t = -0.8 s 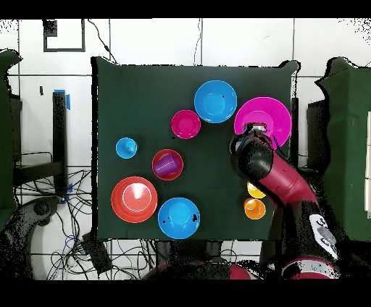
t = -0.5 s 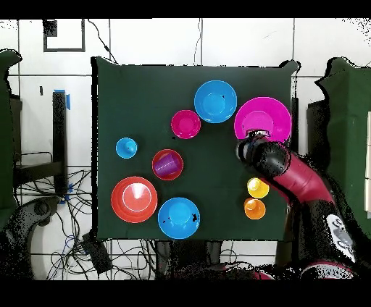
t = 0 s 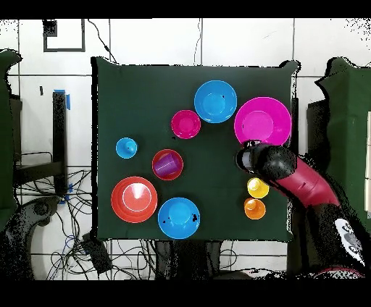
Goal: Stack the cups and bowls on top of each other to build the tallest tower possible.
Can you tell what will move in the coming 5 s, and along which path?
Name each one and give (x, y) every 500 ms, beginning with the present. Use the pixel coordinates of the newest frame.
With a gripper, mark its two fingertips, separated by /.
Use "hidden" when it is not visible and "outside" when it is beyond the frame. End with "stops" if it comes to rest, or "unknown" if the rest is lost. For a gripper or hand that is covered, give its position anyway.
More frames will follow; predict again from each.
gripper: (247, 148)/(247, 160) (228, 126)/(228, 137) (221, 107)/(219, 116) (213, 111)/(208, 119) (178, 134)/(174, 144) (182, 159)/(177, 172) (204, 158)/(197, 171) (198, 160)/(190, 171) (194, 154)/(186, 163) (192, 152)/(184, 160) (190, 159)/(183, 168)

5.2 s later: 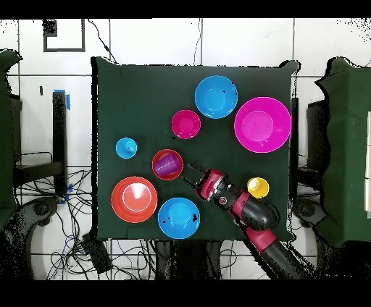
gripper: (192, 165)/(186, 174) (209, 175)/(206, 185) (227, 174)/(224, 184) (234, 178)/(226, 187) (217, 170)/(208, 177) (199, 174)/(195, 176) (197, 199)/(191, 206) (193, 218)/(187, 226) (195, 206)/(191, 212) (200, 196)/(195, 202) (203, 191)/(198, 197)

